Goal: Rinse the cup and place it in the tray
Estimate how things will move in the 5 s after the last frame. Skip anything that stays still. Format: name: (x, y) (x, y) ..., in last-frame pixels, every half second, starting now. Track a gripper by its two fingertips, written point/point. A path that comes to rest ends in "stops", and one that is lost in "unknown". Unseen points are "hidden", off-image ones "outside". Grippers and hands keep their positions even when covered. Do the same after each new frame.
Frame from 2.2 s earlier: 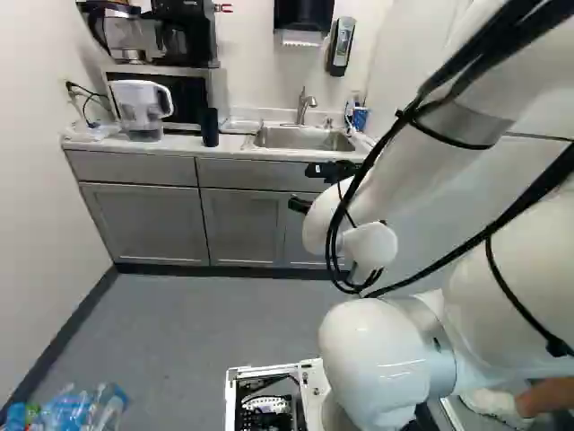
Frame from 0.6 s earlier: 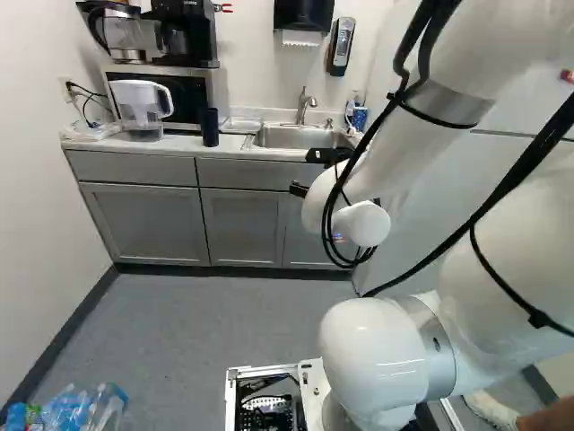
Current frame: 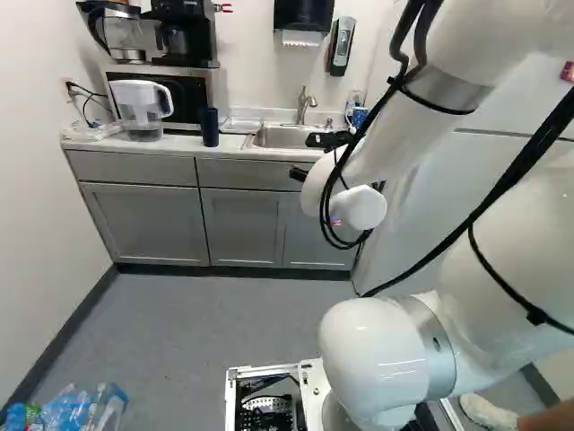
robot gripper: (291, 171)/(348, 175) (291, 159)/(348, 163) (291, 145)/(348, 149) (291, 136)/(348, 140) (291, 127)/(347, 130) (291, 118)/(347, 121) (290, 110)/(346, 113) (290, 103)/(345, 106) (289, 96)/(345, 99) (289, 90)/(345, 92) (289, 84)/(344, 87)

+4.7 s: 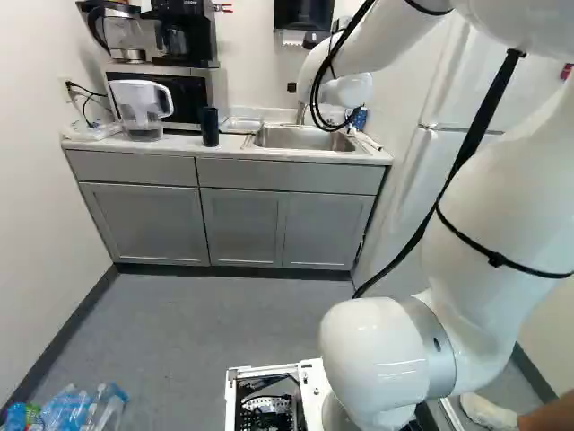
dark blue cup: (209, 127) (209, 127) (209, 127) (206, 128) (197, 131) (197, 132) (203, 135) (201, 139) (195, 142) (191, 144) (190, 145)

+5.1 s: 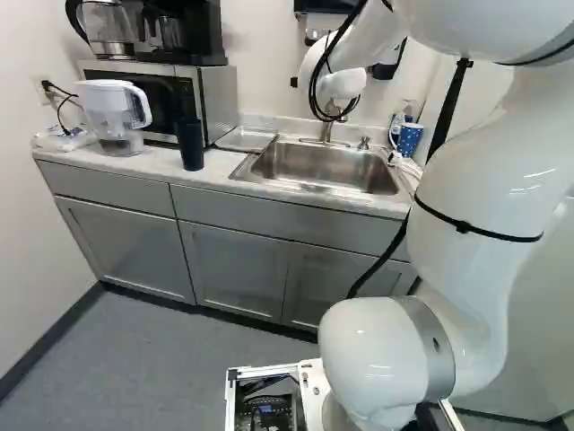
robot gripper: (292, 83)/(343, 85) (294, 89)/(341, 92) (296, 95)/(340, 98) (297, 90)/(338, 93) (297, 88)/(338, 91) (298, 89)/(341, 91) (302, 90)/(348, 93) (309, 96)/(358, 99) (317, 110)/(368, 114) (323, 134)/(377, 139) (322, 143)/(378, 148)

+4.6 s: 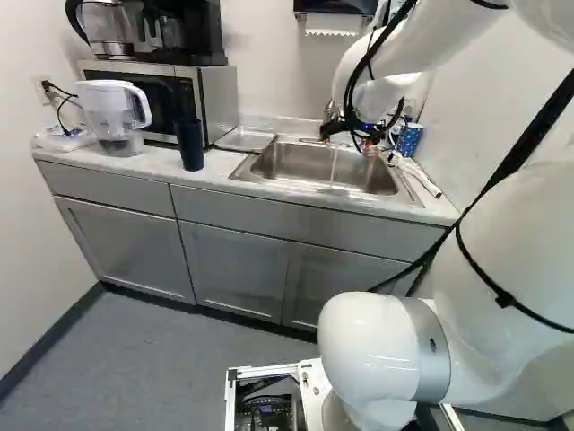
robot gripper: (325, 139)/(379, 144) (322, 144)/(378, 149) (314, 147)/(371, 152) (300, 147)/(356, 151) (285, 147)/(341, 151) (270, 147)/(326, 150) (256, 149)/(310, 150) (239, 149)/(293, 149) (223, 149)/(276, 149) (207, 150)/(259, 148) (188, 149)/(241, 147)

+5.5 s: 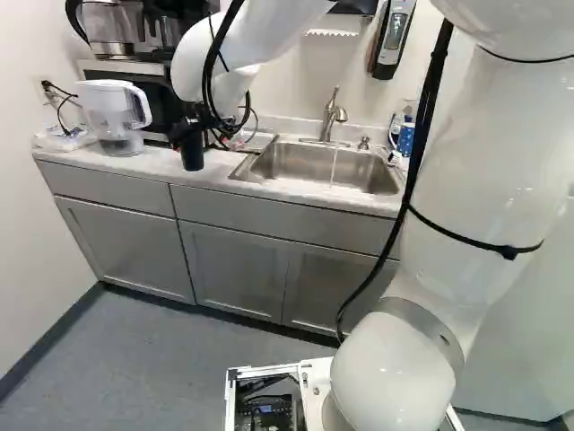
dark blue cup: (190, 145) (190, 145) (190, 145) (190, 145) (190, 145) (190, 145) (190, 145) (190, 145) (190, 145) (191, 143) (200, 135)
robot gripper: (174, 148)/(227, 145) (170, 147)/(223, 145) (168, 147)/(221, 145) (165, 146)/(219, 145) (164, 147)/(218, 145) (163, 147)/(217, 145) (163, 147)/(217, 145) (163, 148)/(217, 146) (165, 149)/(214, 147) (176, 146)/(207, 145) (185, 136)/(215, 136)

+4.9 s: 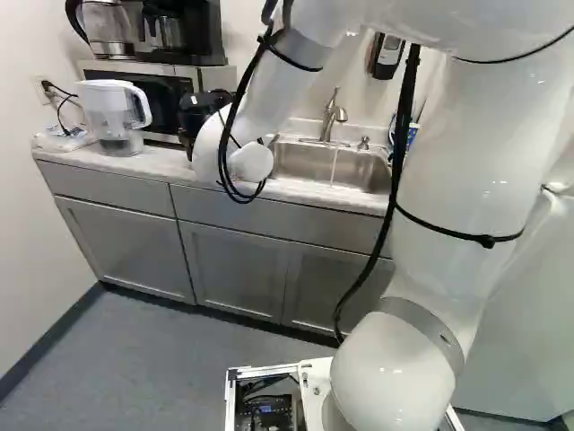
dark blue cup: (196, 136) (213, 129) (228, 125) (246, 126) (263, 127) (280, 128) (293, 129) hidden hidden hidden hidden
robot gripper: (181, 137)/(212, 137) (198, 129)/(228, 129) (213, 125)/(243, 125) (230, 125)/(261, 125) (247, 125)/(277, 125) (264, 125)/(294, 126) (278, 125)/(308, 126) (291, 128)/(321, 130) (302, 136)/(332, 138) (312, 144)/(343, 146) (317, 149)/(348, 151)

